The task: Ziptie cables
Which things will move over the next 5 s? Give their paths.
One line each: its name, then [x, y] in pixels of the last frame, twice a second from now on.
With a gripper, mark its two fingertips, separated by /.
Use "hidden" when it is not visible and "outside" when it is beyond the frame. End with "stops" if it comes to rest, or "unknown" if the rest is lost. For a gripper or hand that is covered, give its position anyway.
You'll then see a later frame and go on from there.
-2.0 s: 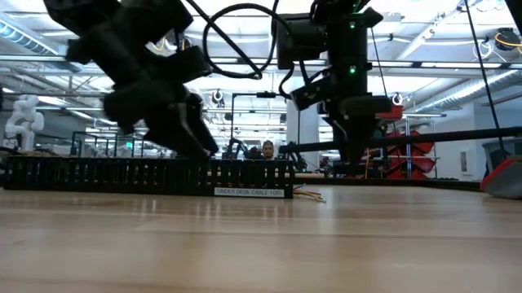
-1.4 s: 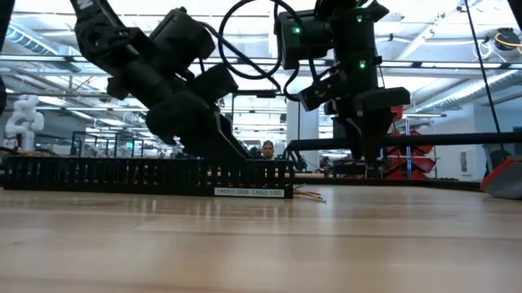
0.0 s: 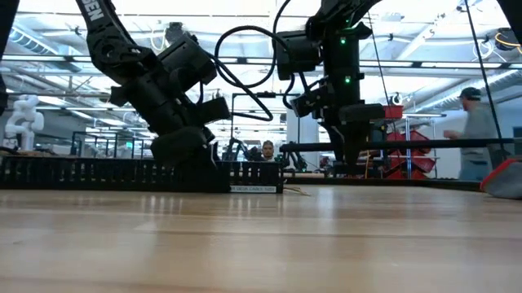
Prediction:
black slotted cable duct: [139, 175] [146, 174] [157, 169] [160, 169] [154, 174] stops
long black duct cover: [401, 144] [390, 147] [394, 149] [394, 154] [392, 159] [396, 160] [401, 157] [405, 159] [402, 161] [397, 165] [396, 170]
bundle of thin colored wires: [160, 179] [163, 178] [170, 172] [172, 172] [170, 177] stops
robot's left gripper: [227, 185]/[225, 192] [232, 179]/[231, 187] [236, 174]/[237, 181] [241, 174]/[243, 179] [241, 179]/[241, 182] [239, 189]/[240, 194] stops
robot's right gripper: [348, 165]/[339, 160] [351, 165]/[343, 161] [359, 153]/[351, 150] [361, 168]/[352, 163] [357, 179]/[346, 173] [348, 172]/[339, 167] [347, 171]/[340, 166] [356, 186]/[347, 179] [353, 175]/[344, 169] [355, 183]/[345, 176] [360, 189]/[350, 180]

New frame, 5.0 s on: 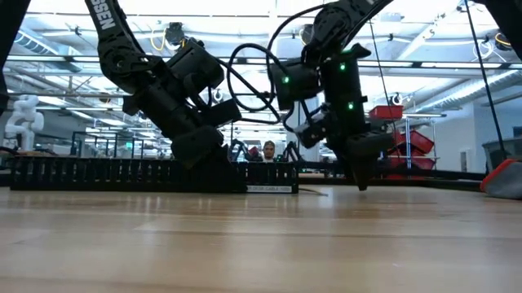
long black duct cover: [396, 170] [388, 160] [387, 168] [386, 171] stops
robot's right gripper: [360, 189]/[350, 180] [353, 182]/[342, 174] [348, 185]/[338, 176] [348, 184]/[338, 176] [353, 190]/[343, 180] [353, 193]/[339, 182] [339, 177]/[325, 168] [312, 144]/[305, 140] [295, 70]/[300, 68] [321, 83]/[331, 90] [321, 92]/[331, 101]

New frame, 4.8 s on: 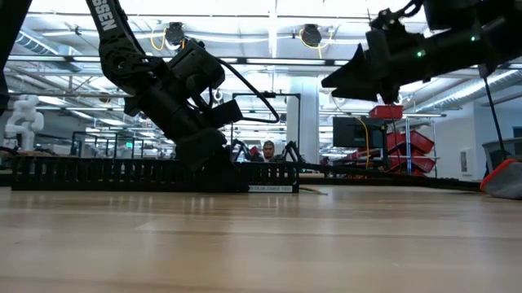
long black duct cover: [385, 174] [385, 174] [385, 174] [385, 174] [385, 174] [385, 174] [385, 174] [385, 174] [385, 174] [373, 170] [358, 166]
robot's right gripper: [321, 83]/[330, 93] [321, 89]/[329, 96] [324, 92]/[325, 93] [322, 79]/[322, 79] [322, 92]/[322, 92] [319, 95]/[319, 95] [290, 128]/[290, 128] [286, 151]/[286, 151] [289, 154]/[289, 154] [286, 162]/[286, 162] [276, 168]/[276, 168]

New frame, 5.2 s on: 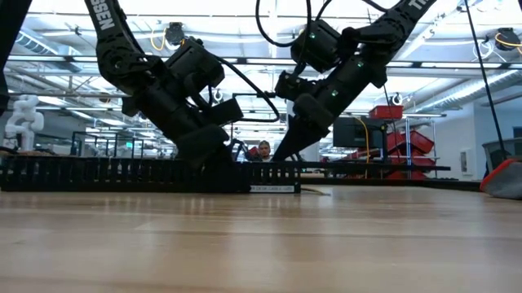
long black duct cover: [353, 166] [352, 166] [358, 170] [369, 173] [369, 167] [361, 167] [357, 169] [359, 171] [359, 171] [363, 171] [365, 171]
robot's left gripper: [244, 184]/[247, 187] [244, 183]/[248, 186] [244, 183]/[248, 186] [244, 183]/[248, 186] [245, 184]/[249, 188] [245, 183]/[250, 187] [247, 182]/[251, 185] [246, 182]/[251, 186] [245, 183]/[250, 186] [246, 182]/[250, 186] [250, 173]/[257, 179]
robot's right gripper: [274, 168]/[274, 168] [275, 166]/[275, 166] [278, 158]/[278, 158] [285, 160]/[285, 160] [273, 161]/[273, 161] [266, 161]/[266, 161] [261, 162]/[261, 162] [258, 146]/[258, 146] [281, 154]/[281, 154] [288, 159]/[288, 159] [289, 161]/[289, 161]

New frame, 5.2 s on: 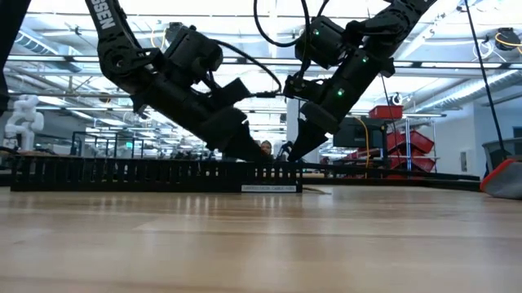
long black duct cover: [365, 171] [365, 170] [355, 169] [352, 168] [352, 167] [352, 167] [347, 167] [331, 167] [334, 167] [342, 166] [345, 166]
robot's left gripper: [258, 158]/[268, 161] [260, 166]/[268, 168] [261, 169]/[267, 171] [262, 169]/[268, 171] [261, 156]/[270, 156] [239, 168]/[247, 172] [243, 171]/[247, 174] [245, 169]/[249, 171] [241, 172]/[248, 174] [221, 160]/[229, 163] [211, 166]/[214, 174]
robot's right gripper: [289, 162]/[289, 162] [289, 162]/[289, 162] [283, 163]/[283, 163] [280, 165]/[280, 165] [279, 167]/[279, 167] [280, 172]/[280, 172] [276, 168]/[276, 168] [260, 173]/[260, 173] stops

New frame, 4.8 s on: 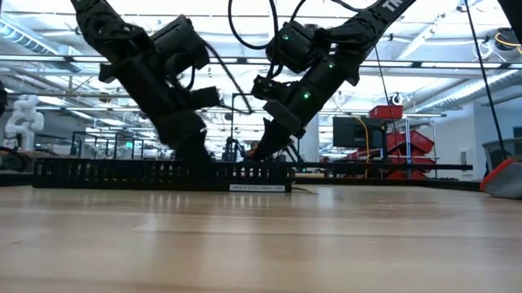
long black duct cover: [347, 166] [344, 166] [340, 166] [337, 166] [331, 165] [329, 165] [332, 167] [328, 166] stops
robot's left gripper: [210, 166]/[215, 172] [226, 163]/[226, 171] [221, 175]/[221, 181] [225, 174]/[227, 178] [232, 177]/[235, 179] [233, 176]/[236, 178] [232, 176]/[236, 179] [232, 176]/[235, 179] [233, 174]/[237, 175] [229, 167]/[232, 166] [202, 171]/[203, 176]
robot's right gripper: [258, 174]/[258, 174] [259, 174]/[259, 174] [260, 175]/[260, 175] [257, 173]/[257, 173] [256, 171]/[256, 171] [257, 160]/[257, 160] [276, 157]/[276, 157] [261, 165]/[261, 165] stops

